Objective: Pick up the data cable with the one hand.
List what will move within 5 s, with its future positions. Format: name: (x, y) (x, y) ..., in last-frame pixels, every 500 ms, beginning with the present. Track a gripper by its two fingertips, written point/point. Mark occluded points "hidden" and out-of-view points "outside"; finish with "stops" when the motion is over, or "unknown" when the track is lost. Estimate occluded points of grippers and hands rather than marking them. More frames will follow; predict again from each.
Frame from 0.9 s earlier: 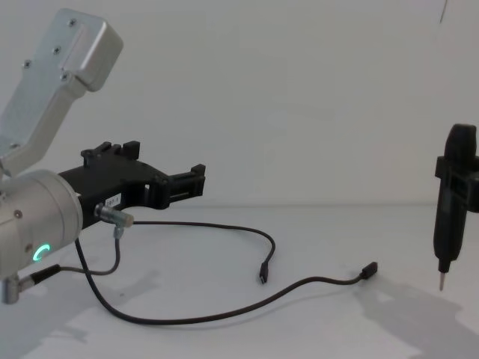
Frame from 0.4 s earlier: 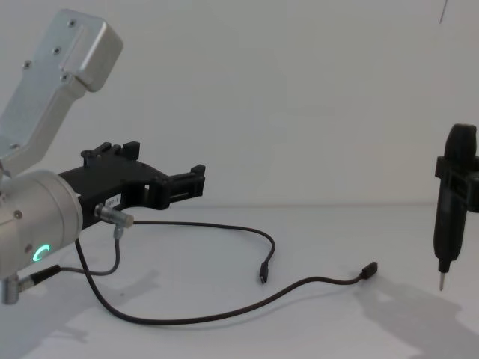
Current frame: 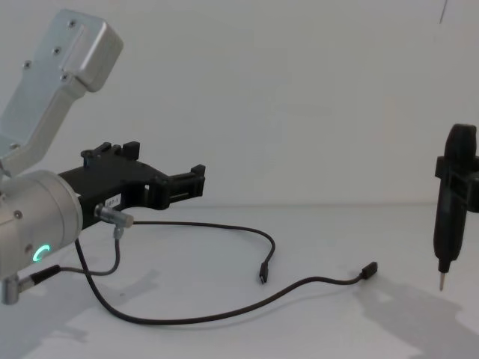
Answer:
robot's left gripper: (140, 141)/(203, 166) (143, 141)/(205, 166) (169, 143)/(226, 172) (203, 165)/(254, 195) (242, 202)/(292, 228) (269, 231)/(322, 255) (284, 250)/(339, 273) (301, 258)/(358, 282) (305, 266)/(361, 292) (314, 273)/(353, 292) (325, 280)/(337, 285)

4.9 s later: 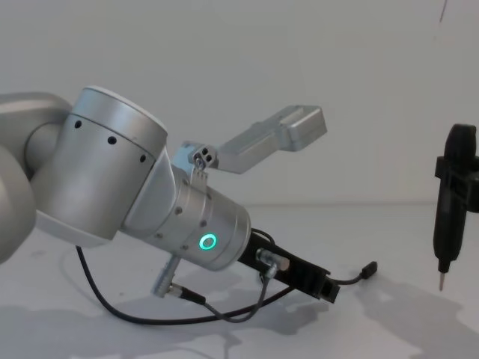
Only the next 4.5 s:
black data cable: (205, 277) (205, 280) (193, 275) (183, 270) (178, 264) (179, 262) stops
black tester pen: (453, 202) (453, 202) (456, 160) (456, 125) (440, 114) (418, 114) (409, 120) (404, 128) (398, 135) (395, 140)
robot's left gripper: (323, 279)/(340, 287) (327, 281)/(331, 283) (325, 271)/(329, 273) (279, 264)/(282, 267) (267, 251)/(269, 254) (265, 245)/(267, 248) stops
robot's right gripper: (443, 167)/(463, 164) (443, 167)/(463, 164) (447, 123)/(467, 121) (458, 84)/(477, 87) (440, 74)/(459, 80) (417, 76)/(435, 83) (410, 83)/(427, 89) (404, 92)/(421, 98) (398, 99)/(415, 106) (394, 104)/(411, 110)

